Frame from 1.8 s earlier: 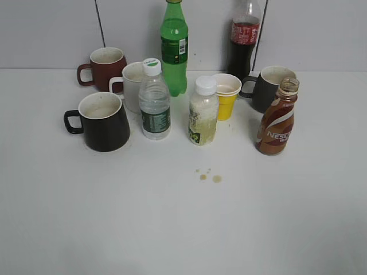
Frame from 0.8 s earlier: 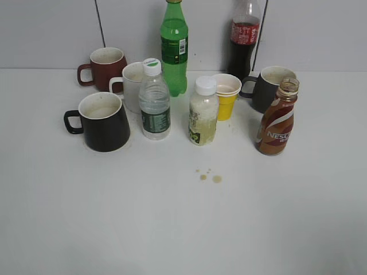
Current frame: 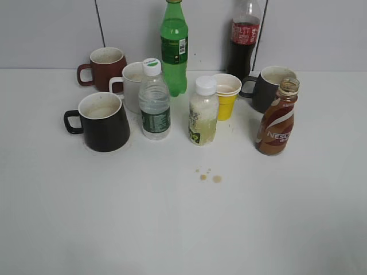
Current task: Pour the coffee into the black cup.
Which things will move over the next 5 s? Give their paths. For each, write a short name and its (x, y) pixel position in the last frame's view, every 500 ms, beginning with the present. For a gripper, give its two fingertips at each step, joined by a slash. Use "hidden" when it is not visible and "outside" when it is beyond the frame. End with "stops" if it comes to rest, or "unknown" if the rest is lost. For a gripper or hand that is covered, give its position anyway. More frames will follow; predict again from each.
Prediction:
black mug with white inside: (102, 122) (102, 122) (102, 122) (102, 122) (102, 122) (102, 122) (102, 122) (103, 118) (103, 116) (101, 115) (124, 134)
robot's left gripper: outside outside outside (10, 94)/(24, 96) (42, 132)/(55, 135) (59, 124)/(73, 129) (67, 115)/(80, 119) (76, 105)/(87, 109) (90, 99)/(91, 100) (81, 94)/(83, 95) (109, 109)/(110, 110)
robot's right gripper: outside outside outside (320, 93)/(357, 90) (302, 126)/(336, 119) (298, 126)/(331, 118) (298, 125)/(331, 118) (287, 131)/(319, 123) (270, 140)/(297, 133) (256, 134)/(281, 127) (254, 131)/(275, 125)

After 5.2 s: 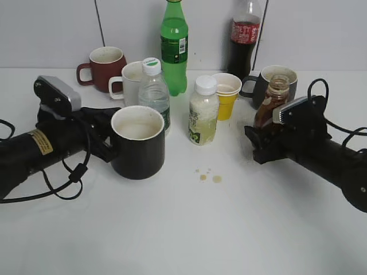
black mug with white inside: (135, 142) (168, 153) (179, 153) (188, 154) (189, 158) (189, 158) (189, 158) (189, 158) (189, 158) (175, 145) (119, 125)
brown Nescafe coffee bottle: (271, 116) (242, 96) (240, 89) (238, 83) (237, 82) (237, 81) (236, 80) (236, 79) (237, 78) (242, 81) (271, 94)
robot's left gripper: (124, 114)/(125, 115) (158, 120)/(159, 121) (178, 118)/(179, 120) (179, 116)/(180, 118) (182, 120)/(183, 121) (182, 120)/(183, 122) (182, 120)/(183, 122) (182, 120)/(183, 122) (182, 120)/(183, 121) (170, 112)/(171, 113) (98, 101)/(100, 101)
robot's right gripper: (247, 132)/(268, 123) (222, 108)/(239, 85) (222, 102)/(234, 75) (228, 88)/(238, 60) (232, 85)/(240, 57) (234, 83)/(241, 55) (234, 80)/(242, 52) (235, 79)/(242, 52) (234, 79)/(243, 51) (227, 89)/(244, 64) (248, 107)/(273, 97)

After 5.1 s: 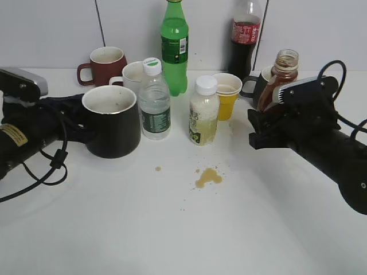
black mug with white inside: (110, 121) (98, 120) (102, 122) (105, 123) stops
brown Nescafe coffee bottle: (276, 96) (286, 105) (282, 107) (279, 109) (277, 113) (276, 119) stops
robot's left gripper: (90, 99)/(91, 99) (74, 104)/(76, 105) (84, 108)/(86, 109) (80, 111)/(86, 112) (69, 120)/(80, 122) (57, 122)/(69, 123) (20, 130)/(34, 131) outside outside stops
robot's right gripper: (255, 112)/(280, 104) (263, 124)/(286, 119) (257, 125)/(280, 120) (257, 126)/(280, 121) (255, 132)/(277, 127) (254, 135)/(283, 129) (275, 151)/(306, 145) (336, 184)/outside outside/(153, 1) outside outside

